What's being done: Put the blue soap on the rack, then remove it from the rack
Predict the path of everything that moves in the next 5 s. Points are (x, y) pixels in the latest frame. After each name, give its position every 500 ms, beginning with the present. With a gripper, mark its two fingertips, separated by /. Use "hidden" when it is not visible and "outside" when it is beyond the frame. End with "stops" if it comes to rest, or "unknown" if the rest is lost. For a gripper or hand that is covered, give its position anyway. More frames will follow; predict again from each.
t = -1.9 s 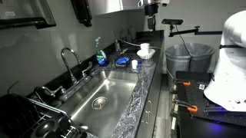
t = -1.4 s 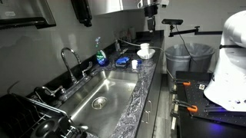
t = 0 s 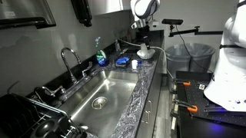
blue soap: (138, 62) (138, 62) (138, 62) (138, 62) (138, 62) (138, 62) (137, 62) (136, 59) (135, 54) (134, 51) (132, 52)
gripper: (148, 46)/(149, 49) (146, 51)/(148, 55) (143, 55)/(144, 59) (141, 56)/(142, 60) (139, 58)/(140, 61) (138, 59)/(139, 63) (138, 61)/(139, 64) (137, 59)/(138, 62) (137, 52)/(137, 55) (135, 51)/(135, 53) (134, 51)/(134, 54)

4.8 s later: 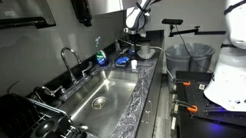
blue soap: (133, 52) (132, 53) (128, 56) (125, 57) stops
gripper: (134, 51)/(134, 54) (134, 52)/(134, 55) (129, 55)/(129, 58) (126, 55)/(125, 57) (126, 56)/(125, 59) (126, 57)/(125, 59) (126, 55)/(125, 59) (125, 54)/(124, 58) (125, 50)/(123, 54) (126, 46)/(125, 50) (129, 44)/(128, 48)

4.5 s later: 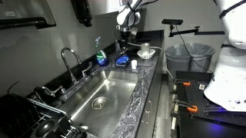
gripper: (126, 47)/(125, 51) (129, 44)/(128, 48) (131, 44)/(131, 48) (132, 44)/(132, 48) (130, 46)/(131, 50) (128, 50)/(129, 54) (126, 54)/(127, 57) (124, 54)/(125, 57) (124, 55)/(124, 59) stops

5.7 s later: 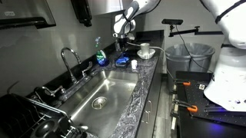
blue soap: (124, 55) (127, 50) (131, 51) (133, 54) (135, 56) (136, 59) (136, 61) (137, 62) stops
gripper: (124, 53)/(125, 56) (128, 49)/(128, 51) (133, 51)/(133, 53) (136, 54)/(136, 56) (136, 54)/(136, 57) (136, 58)/(135, 61) (136, 60)/(136, 63) (138, 61)/(137, 64) (138, 61)/(137, 64) (138, 58)/(137, 62) (140, 54)/(139, 58)

